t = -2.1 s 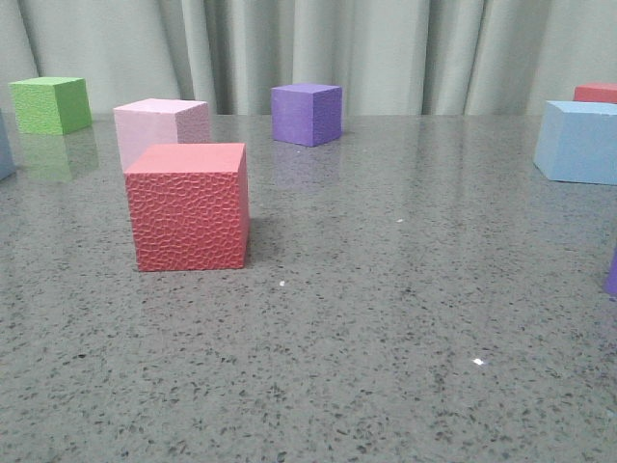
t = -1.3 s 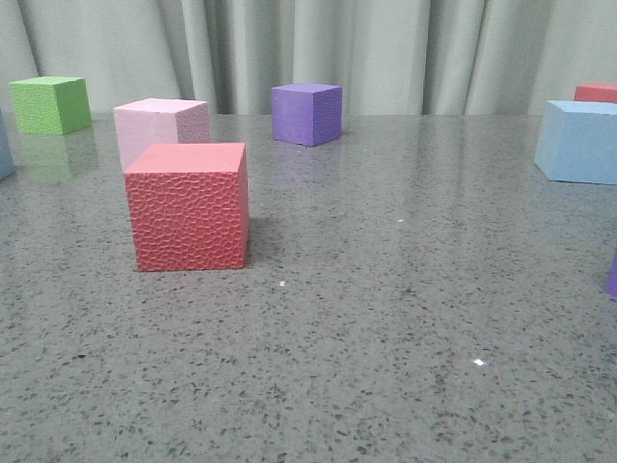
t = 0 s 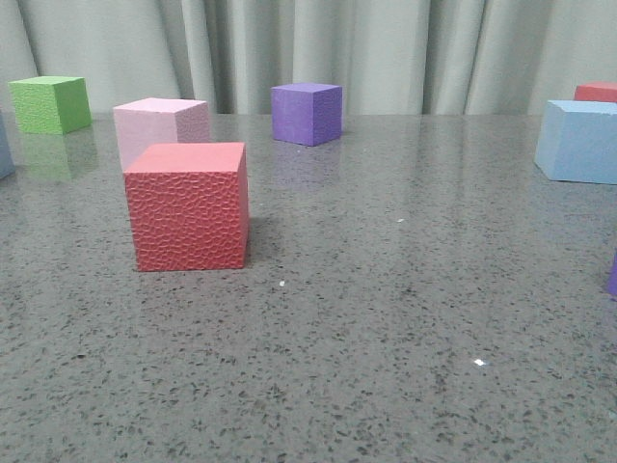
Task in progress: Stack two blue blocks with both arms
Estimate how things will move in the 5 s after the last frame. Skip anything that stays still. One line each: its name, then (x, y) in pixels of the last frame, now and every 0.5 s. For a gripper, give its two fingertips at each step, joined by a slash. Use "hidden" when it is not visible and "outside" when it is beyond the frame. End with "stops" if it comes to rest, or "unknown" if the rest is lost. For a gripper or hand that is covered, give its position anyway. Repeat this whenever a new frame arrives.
light blue block: (581, 141) (581, 141) (581, 141) (581, 141) (581, 141) (579, 136) (572, 123) (566, 110) (516, 110) (402, 129) (310, 145)
robot's right gripper: outside outside outside outside (567, 73)/outside (561, 103)/outside (549, 131)/(615, 141) (551, 132)/(610, 141) (439, 52)/(489, 61) (291, 108)/(344, 115) (276, 135)/(329, 143)

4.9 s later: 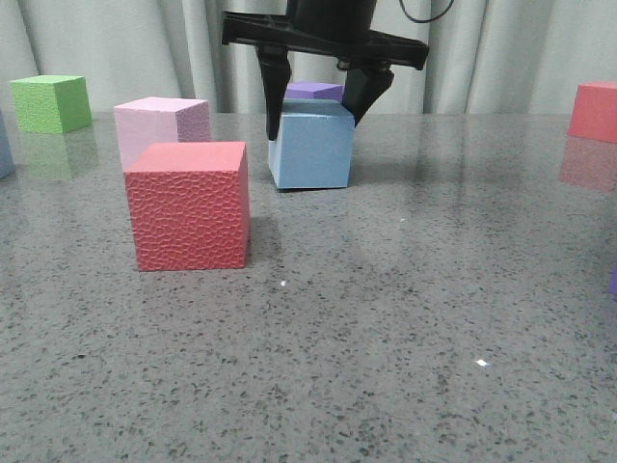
light blue block: (0, 141) (0, 141) (0, 141) (0, 141) (0, 141) (0, 141) (0, 141) (0, 141) (0, 140) (66, 89) (131, 37)
robot's right gripper: (278, 135)/(331, 142) (272, 134)/(331, 142) (274, 17)/(338, 35) outside outside outside stops

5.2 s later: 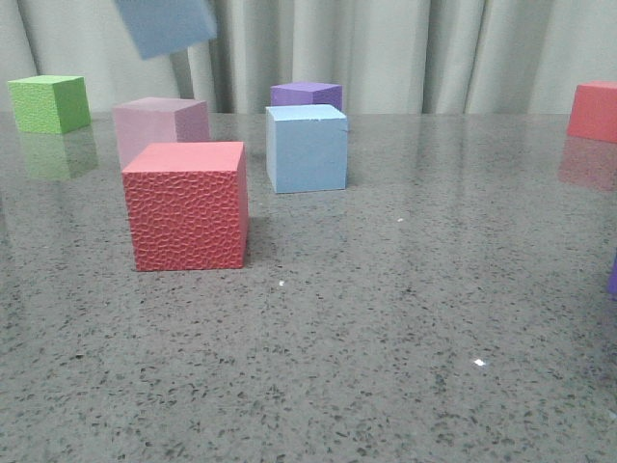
light blue block: (164, 12) (270, 45) (290, 54) (289, 62) (296, 74) stops
robot's left gripper: outside outside (252, 8)/outside (257, 4)/outside (254, 5)/outside outside outside outside outside outside outside

